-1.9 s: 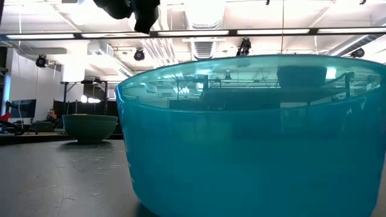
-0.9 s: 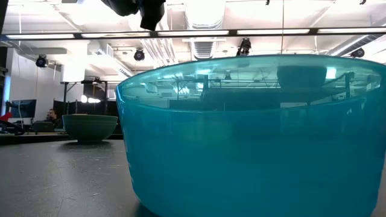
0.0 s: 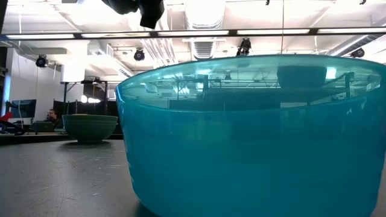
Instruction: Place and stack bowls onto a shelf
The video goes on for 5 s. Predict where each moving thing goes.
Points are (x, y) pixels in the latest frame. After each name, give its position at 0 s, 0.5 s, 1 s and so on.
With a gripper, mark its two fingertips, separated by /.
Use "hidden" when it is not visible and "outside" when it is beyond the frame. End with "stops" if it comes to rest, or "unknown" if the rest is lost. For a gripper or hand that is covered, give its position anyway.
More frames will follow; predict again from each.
beige bowl: hidden hidden hidden hidden hidden hidden (232, 10) (265, 34) (283, 50) (290, 57) (295, 59)
right gripper: outside outside outside outside outside outside outside (261, 26)/(263, 23) (273, 48)/(275, 46) (279, 54)/(281, 52) (283, 55)/(285, 53)

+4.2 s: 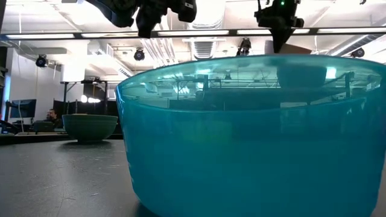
beige bowl: (287, 56) (292, 58) (297, 60) (302, 61) stops
right gripper: (276, 53)/(279, 51) (281, 54)/(283, 52) (285, 55)/(287, 53) (288, 56)/(291, 54) (288, 56)/(291, 54) (288, 56)/(292, 55) (288, 56)/(292, 55) (288, 56)/(292, 55) (288, 56)/(292, 54) (279, 43)/(284, 45) (254, 27)/(258, 26)

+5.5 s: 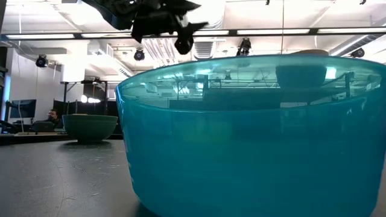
dark green bowl: (90, 127) (90, 127) (90, 127) (90, 127) (90, 127) (94, 119) (116, 76) (133, 33) (170, 27) (208, 14) (231, 7)
left gripper: (208, 24)/(201, 5) (173, 58)/(176, 52) (117, 80)/(121, 74) (94, 105)/(98, 101) (96, 121)/(97, 118) (97, 116)/(98, 114) (103, 68)/(106, 64) (100, 25)/(104, 20) (128, 27)/(132, 22) (158, 14)/(161, 11) (179, 5)/(182, 3)
right gripper: outside (241, 13)/(244, 14) (253, 38)/(257, 40) (253, 44)/(257, 46) (254, 44)/(258, 46) (253, 42)/(256, 44) (245, 31)/(249, 33) (244, 17)/(247, 19) outside outside outside

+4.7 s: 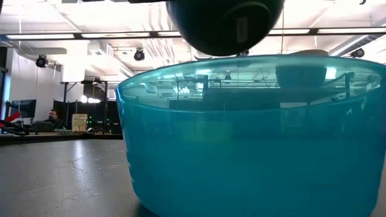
dark green bowl: (225, 6) (235, 7) (247, 9) (260, 11) (273, 13) (293, 37) (284, 28) (298, 37) (300, 50) stops
left gripper: (171, 1)/(174, 0) (185, 8)/(188, 5) outside outside outside (215, 3)/(222, 1) (212, 11)/(224, 7) (212, 15)/(223, 11) (207, 19)/(219, 16) (205, 21)/(217, 18) (205, 21)/(217, 19)
right gripper: outside outside outside outside outside (330, 16)/(327, 13) (294, 18)/(296, 16) (291, 34)/(293, 31) (288, 46)/(290, 43) (288, 44)/(291, 42) (291, 37)/(295, 39)

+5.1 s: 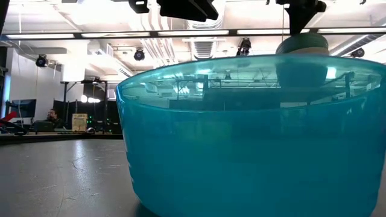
dark green bowl: (303, 49) (303, 49) (304, 52) (305, 57) stops
yellow bowl: (203, 126) (203, 126) (203, 126) (203, 126) (203, 126) (203, 126) (203, 126) (211, 117) (232, 88) (238, 74) (234, 77)
left gripper: (205, 21)/(217, 19) (209, 23)/(214, 23) (200, 33)/(204, 29) (197, 41)/(202, 38) (184, 79)/(194, 75) (188, 121)/(200, 118) (192, 133)/(200, 130) (202, 118)/(206, 115) (222, 86)/(227, 84) (232, 75)/(236, 73) (231, 80)/(234, 78)
right gripper: (292, 36)/(296, 39) (292, 36)/(297, 37) (292, 40)/(297, 39) (285, 24)/(290, 26) (276, 17)/(280, 21) (288, 25)/(292, 26) (300, 36)/(303, 37) (301, 35)/(305, 36) (309, 28)/(313, 29) (314, 24)/(318, 24) (313, 24)/(318, 24)

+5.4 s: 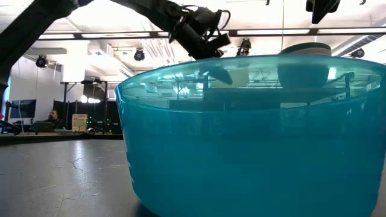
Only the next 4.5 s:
left gripper: (230, 84)/(232, 82) (234, 75)/(237, 73) (235, 76)/(239, 73) (230, 57)/(235, 54) (222, 45)/(228, 39) (216, 40)/(226, 31) outside outside outside (100, 58)/(111, 46)
right gripper: (312, 24)/(317, 24) (312, 24)/(317, 25) (312, 25)/(318, 25) (334, 38)/(338, 38) (361, 44)/(366, 43) (360, 33)/(364, 31) outside outside outside outside

